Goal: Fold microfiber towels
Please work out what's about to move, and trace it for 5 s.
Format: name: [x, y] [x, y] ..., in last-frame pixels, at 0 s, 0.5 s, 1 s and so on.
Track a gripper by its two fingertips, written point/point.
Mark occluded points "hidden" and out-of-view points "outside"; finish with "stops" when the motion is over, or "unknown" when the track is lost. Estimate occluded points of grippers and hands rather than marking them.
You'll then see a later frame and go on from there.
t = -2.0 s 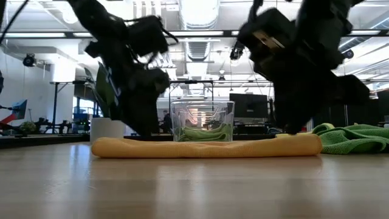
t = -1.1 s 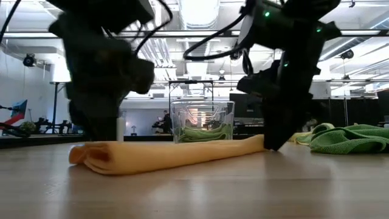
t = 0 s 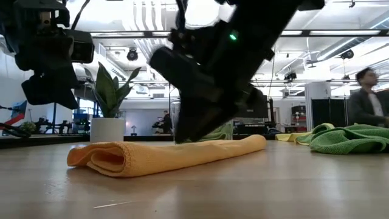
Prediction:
orange towel: [165, 155] [159, 156] [158, 156] [158, 156] [151, 157] [146, 154] [149, 154] [155, 155] [153, 156] [153, 156] [185, 144]
robot's left gripper: [76, 107]/[78, 91] [74, 107]/[74, 90] [73, 106]/[71, 88] [78, 115]/[75, 94] [76, 114]/[73, 91] [77, 112]/[75, 87] [81, 105]/[80, 79] [82, 104]/[81, 77] [87, 101]/[86, 74] [87, 103]/[87, 76] [93, 94]/[94, 66]
robot's right gripper: [179, 139]/[192, 138] [184, 151]/[196, 151] [200, 107]/[208, 115] [188, 124]/[197, 129] [195, 168]/[205, 169] [195, 164]/[196, 164] [197, 159]/[200, 160] [193, 139]/[205, 140] [203, 158]/[214, 156] [208, 173]/[212, 172] [215, 114]/[215, 114]

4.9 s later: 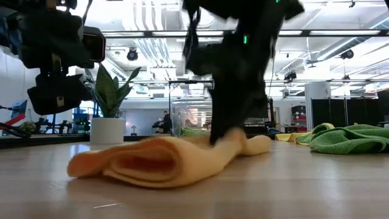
orange towel: [176, 158] [219, 91] [206, 99] [178, 104] [181, 71] [196, 80] [197, 105] [166, 103] [166, 81] [167, 64] [162, 105]
robot's left gripper: [90, 99]/[91, 72] [114, 81]/[116, 54] [116, 83]/[118, 56] [116, 83]/[118, 57] [109, 70]/[107, 40] [119, 59]/[117, 31] [120, 60]/[119, 32] [117, 63]/[117, 36] [111, 44]/[108, 15] [113, 50]/[112, 25] [121, 60]/[123, 38]
robot's right gripper: [214, 142]/[214, 142] [233, 53]/[233, 53] [221, 70]/[221, 70] [194, 59]/[194, 59] [195, 35]/[195, 35] [207, 42]/[207, 42] [206, 65]/[206, 65] [180, 67]/[180, 67] [177, 38]/[177, 38] [175, 38]/[175, 38] [170, 79]/[170, 79]

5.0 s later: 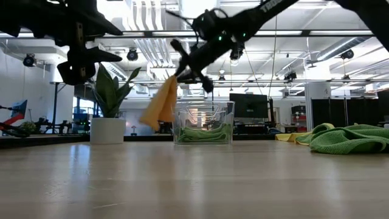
orange towel: [162, 105] [174, 107] [187, 109] [200, 118] [208, 122] [209, 123] [209, 123] [205, 124] stops
clear plastic bin: [202, 122] [202, 122] [202, 122] [202, 122] [209, 122] [211, 122] [211, 122] [205, 122] stops
folded green towel: [204, 134] [204, 134] [204, 134] [204, 135] [211, 136] [212, 136] [212, 136] [206, 136] stops
robot's left gripper: [121, 60]/[123, 38] [124, 61]/[126, 40] [125, 67]/[129, 47] [125, 67]/[129, 47] [125, 67]/[129, 47] [125, 67]/[129, 47] [125, 72]/[130, 52] [126, 76]/[132, 57] stops
robot's right gripper: [170, 79]/[170, 79] [186, 89]/[186, 90] [208, 105]/[208, 105] [220, 114]/[221, 114] [222, 113]/[228, 114] [193, 88]/[196, 91] [197, 111]/[198, 112] [194, 126]/[195, 126] [188, 112]/[189, 114] [188, 128]/[189, 127] [211, 112]/[211, 113]

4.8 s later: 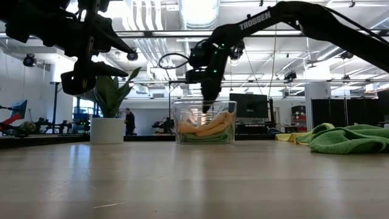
orange towel: [205, 125] [208, 127] [213, 128] [222, 129] stops
yellow towel: [306, 134] [306, 134] [306, 134] [306, 134] [306, 134] [306, 134] [306, 134] [297, 123] [282, 97] [258, 52] [216, 39]
clear plastic bin: [205, 122] [207, 122] [213, 122] [224, 122] stops
folded green towel: [206, 136] [208, 137] [214, 137] [226, 137] stops
crumpled green towel: [350, 139] [350, 139] [350, 139] [350, 139] [350, 139] [350, 139] [350, 139] [346, 136] [342, 133] [345, 137] [345, 137]
robot's left gripper: [128, 76]/[133, 56] [126, 74]/[131, 54] [121, 71]/[126, 51] [121, 70]/[125, 49] [121, 68]/[125, 47] [128, 60]/[131, 40] [130, 55]/[132, 34] [130, 50]/[133, 27] [133, 39]/[133, 15] outside outside
robot's right gripper: [203, 112]/[203, 112] [219, 114]/[217, 115] [232, 130]/[228, 130] [223, 100]/[224, 100] [256, 70]/[261, 76] [276, 97]/[289, 101] [292, 135]/[306, 135] [291, 131]/[292, 131] [279, 47]/[279, 47] outside outside

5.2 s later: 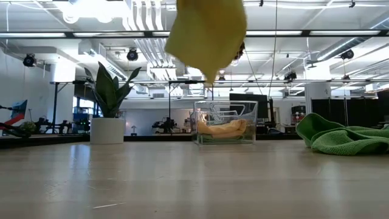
yellow towel: [208, 32] [232, 32] [230, 31] [225, 31] [213, 32] [202, 32] [189, 35] [202, 37] [202, 49] [207, 53] [202, 67]
robot's left gripper: outside outside outside outside outside outside outside outside outside outside [157, 24]/[157, 24]
robot's right gripper: outside outside outside outside outside outside outside outside outside outside [237, 2]/[237, 2]

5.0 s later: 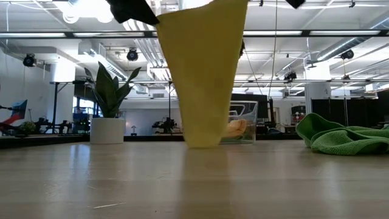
yellow towel: [202, 67] [193, 90] [211, 157] [216, 173] [216, 173] [216, 173] [216, 173] [218, 168] [229, 167] [221, 144] [192, 151]
robot's left gripper: [157, 24]/[157, 24] [97, 50]/[96, 47] [105, 27]/outside [122, 99]/[109, 86] [140, 143]/[136, 147] [150, 149]/[148, 152] [149, 152]/[147, 155] [143, 157]/[140, 161] [135, 164]/[132, 167] [116, 152]/[111, 155] [109, 126]/[105, 128]
robot's right gripper: [237, 2]/[237, 2] [276, 55]/[276, 57] outside [244, 59]/[249, 77] [177, 51]/[185, 66] [168, 95]/[173, 101] [155, 153]/[160, 151] [186, 118]/[186, 118] [300, 105]/[300, 105] [349, 67]/[349, 68] [316, 33]/[316, 35]

